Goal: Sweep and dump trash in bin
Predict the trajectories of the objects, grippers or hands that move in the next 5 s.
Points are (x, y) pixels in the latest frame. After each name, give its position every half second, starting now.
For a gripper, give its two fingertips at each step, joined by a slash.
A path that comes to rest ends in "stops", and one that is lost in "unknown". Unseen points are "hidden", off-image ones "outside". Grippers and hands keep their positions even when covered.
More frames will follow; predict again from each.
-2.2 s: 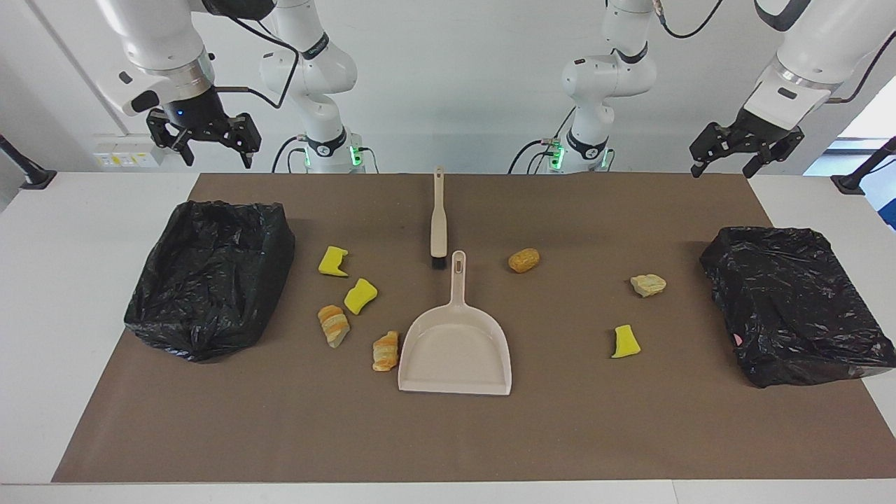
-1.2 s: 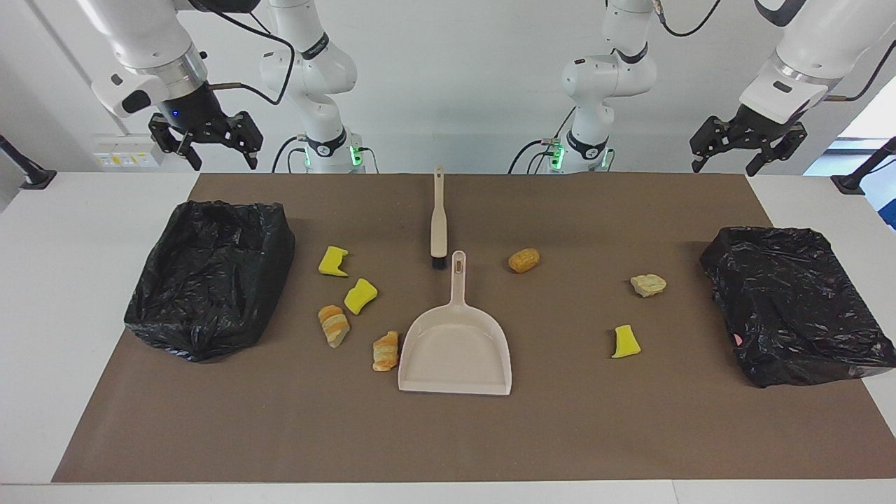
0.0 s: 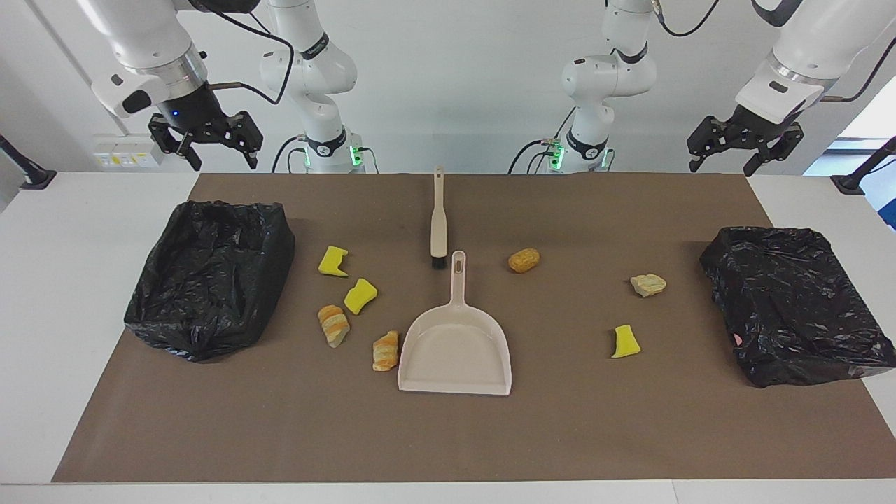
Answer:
beige dustpan: (455, 342) (455, 342) (455, 342) (455, 342) (455, 342) (455, 342) (455, 342) (455, 342) (455, 342) (466, 347) (479, 351)
beige hand brush: (438, 223) (438, 223) (438, 223) (438, 223) (438, 223) (438, 223) (438, 223) (438, 223) (438, 223) (472, 229) (527, 239)
robot's left gripper: (696, 168)/(747, 172) (696, 168)/(747, 172) (696, 168)/(746, 172) (673, 181)/(723, 186) (572, 203)/(613, 214) (481, 203)/(517, 213) (429, 191)/(462, 200) (421, 189)/(453, 197) (435, 197)/(444, 199) (467, 197)/(476, 198) (532, 210)/(543, 210)
robot's right gripper: (201, 167)/(252, 166) (201, 167)/(252, 166) (201, 167)/(252, 166) (201, 167)/(252, 166) (201, 167)/(253, 166) (215, 196)/(266, 193) (253, 259)/(301, 255) (304, 283)/(349, 283) (370, 282)/(412, 286) (408, 283)/(449, 287) (416, 287)/(456, 291)

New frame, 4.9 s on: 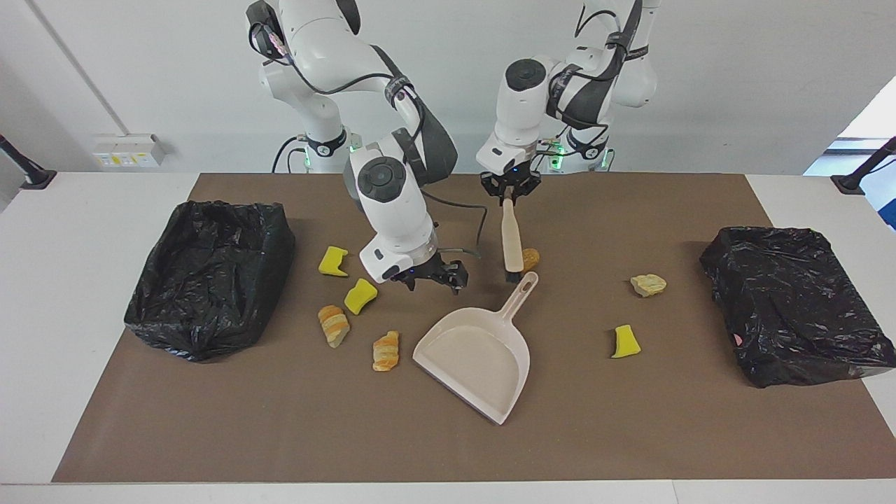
beige dustpan: (477, 353) (486, 347) (486, 347) (486, 347) (465, 347) (459, 344) (459, 344) (459, 343) (448, 339) (439, 324) (420, 275)
beige hand brush: (511, 235) (578, 252) (599, 273) (578, 281) (541, 268) (557, 266) (636, 303) (605, 304) (574, 279) (610, 275) (681, 276)
yellow sponge piece: (626, 342) (626, 342) (626, 342) (626, 342) (626, 342) (626, 342) (626, 342) (577, 313) (543, 292) stops
small croissant piece: (385, 351) (385, 351) (385, 351) (385, 351) (385, 352) (382, 354) (382, 354) (382, 354) (359, 331) (358, 330) (354, 322)
robot's left gripper: (514, 207)/(525, 206) (567, 215)/(578, 215) (588, 238)/(599, 240) (541, 233)/(551, 236) (531, 221)/(542, 225) (604, 242)/(615, 243) (648, 285)/(660, 286) (617, 266)/(627, 271) (594, 238)/(604, 243) (652, 238)/(663, 239) (665, 236)/(675, 235)
robot's right gripper: (415, 287)/(455, 292) (418, 285)/(457, 292) (428, 287)/(465, 300) (465, 287)/(495, 308) (466, 287)/(497, 308) (459, 279)/(493, 296) (464, 271)/(496, 287) (472, 278)/(491, 288) (470, 277)/(482, 282) (421, 236)/(435, 238) (407, 218)/(421, 218)

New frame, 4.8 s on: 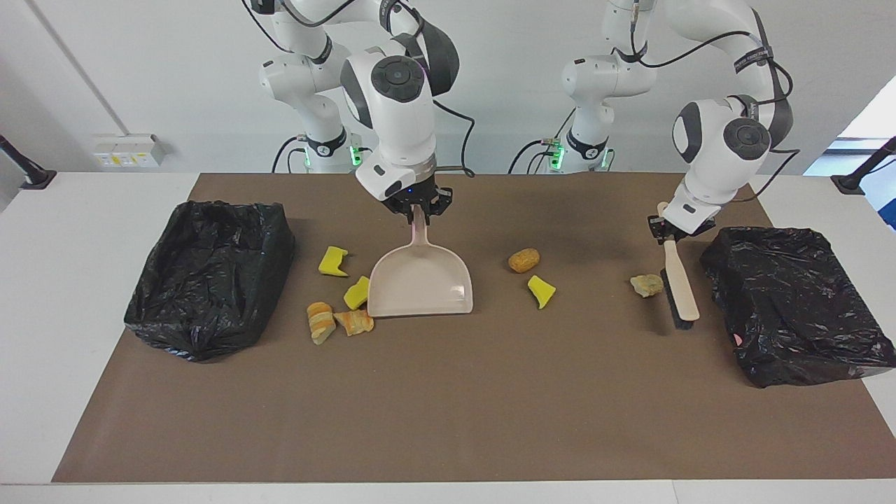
beige dustpan: (420, 276) (420, 273) (441, 274) (452, 279) (460, 282) stops
beige hand brush: (679, 281) (685, 268) (624, 278) (590, 278) (576, 277) (572, 273) (566, 267) (557, 260) (521, 255) (498, 254) (533, 259)
brown bread roll: (524, 260) (524, 260) (524, 260) (524, 260) (524, 260) (524, 260) (524, 260) (524, 260) (497, 264) (477, 266) (476, 266)
pale bread piece: (648, 286) (648, 286) (602, 294) (569, 294) (554, 294) (552, 293) (547, 292) (544, 292) (511, 297) (481, 302) (480, 302)
yellow sponge piece: (542, 291) (542, 291) (541, 291) (534, 290) (530, 290) (526, 288) (521, 286) (519, 286) (485, 290) (459, 291) (459, 291)
robot's left gripper: (665, 240)/(675, 239) (656, 239)/(666, 238) (610, 248)/(620, 249) (570, 247)/(580, 248) (568, 246)/(578, 247) (543, 240)/(553, 240) (546, 232)/(555, 230) (537, 226)/(546, 223) (501, 227)/(511, 226) (488, 226)/(497, 227) (517, 234)/(527, 234)
robot's right gripper: (411, 219)/(425, 219) (399, 222)/(412, 218) (393, 239)/(400, 229) (402, 266)/(406, 256) (403, 278)/(410, 252) (403, 281)/(408, 258) (409, 274)/(412, 263) stops

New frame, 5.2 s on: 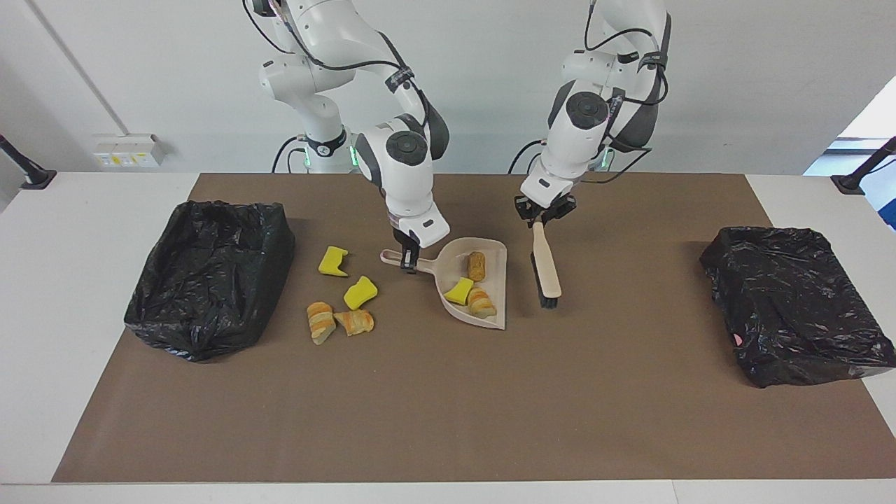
beige dustpan: (465, 279) (462, 277) (423, 273) (330, 249) (239, 226) (158, 221) (147, 240) (140, 250) (129, 254) (127, 254) (119, 249)
beige hand brush: (545, 260) (552, 256) (552, 253) (518, 226) (498, 214) stops
brown bread roll: (476, 266) (473, 265) (437, 259) (347, 233) (262, 210) (184, 207) (185, 229) (189, 243) (212, 270) stops
pale bread piece: (480, 302) (477, 302) (437, 298) (337, 278) (248, 252) (166, 247) (176, 275) (185, 289) (221, 294) stops
yellow sponge piece: (459, 291) (456, 290) (415, 286) (315, 260) (226, 237) (143, 230) (148, 252) (149, 263) (144, 273) (144, 273) (156, 263)
robot's left gripper: (529, 226)/(539, 226) (536, 220)/(546, 220) (533, 218)/(543, 217) (500, 197)/(509, 196) (479, 186)/(487, 185) (480, 189)/(489, 187) (481, 200)/(510, 195) (530, 212)/(566, 209) (598, 225)/(640, 227) (666, 210)/(711, 213) (684, 196)/(733, 198)
robot's right gripper: (412, 273)/(414, 262) (410, 272)/(412, 261) (366, 261)/(370, 250) (258, 222)/(266, 211) (141, 193)/(151, 182) (68, 184)/(82, 175) (64, 197)/(78, 188) (66, 201)/(80, 192) (56, 204)/(70, 194) (49, 205)/(61, 195) (43, 214)/(49, 201)

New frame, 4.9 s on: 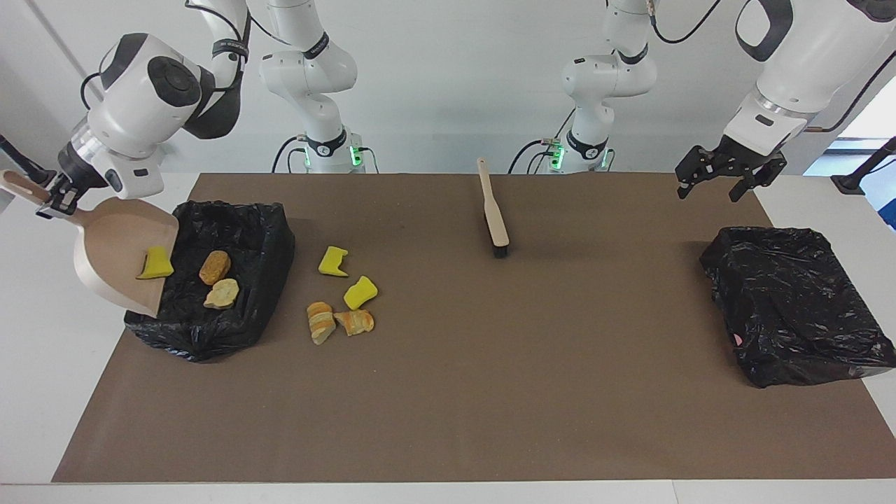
beige dustpan: (119, 249) (122, 248) (119, 247) (125, 248) (129, 247) (163, 247) (226, 263) (322, 293) (409, 327) (452, 342) (491, 342)
yellow sponge piece: (155, 263) (161, 262) (163, 260) (171, 268) (179, 287) hidden (174, 287) stops
robot's right gripper: (44, 214)/(50, 201) (47, 212)/(54, 199) (42, 222)/(47, 208) (50, 211)/(59, 198) (43, 215)/(50, 202) (66, 192)/(79, 182) (154, 198)/(170, 191) (290, 225)/(306, 220) (386, 270)/(400, 268) (471, 288)/(484, 287) (493, 285)/(506, 284)

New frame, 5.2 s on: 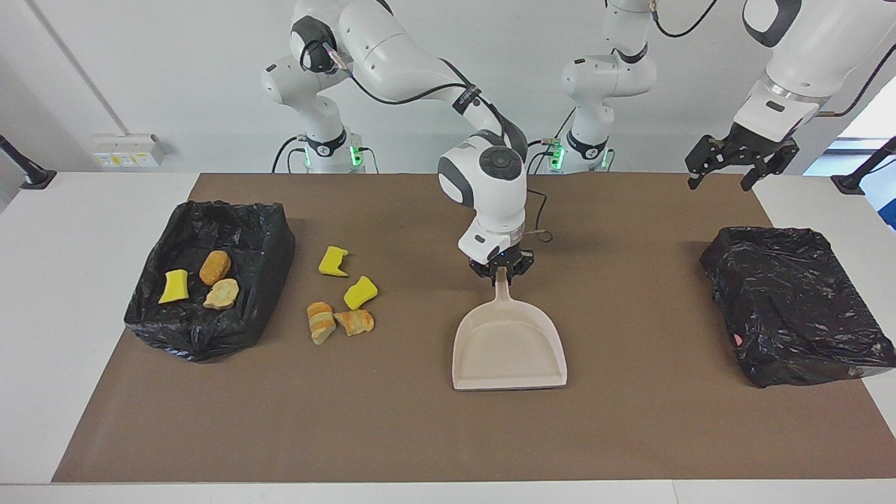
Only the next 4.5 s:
beige hand brush: hidden hidden (493, 211) (493, 211) (493, 211) (493, 211) (491, 208) (480, 200) (378, 226) (305, 267)
robot's left gripper: (695, 186)/(744, 187) (695, 186)/(744, 187) (695, 186)/(744, 187) (695, 186)/(744, 187) (696, 185)/(746, 186) (650, 184)/(701, 191) (626, 191)/(676, 200) (621, 195)/(670, 205) (562, 227)/(608, 241) (503, 266)/(544, 277)
robot's right gripper: (493, 284)/(508, 283) (474, 265)/(514, 264) (467, 202)/(507, 198) (467, 179)/(501, 175) (469, 180)/(501, 175) (475, 178)/(495, 175) (482, 177)/(491, 176) (448, 152)/(458, 151) (351, 168)/(362, 169) (295, 242)/(307, 243)

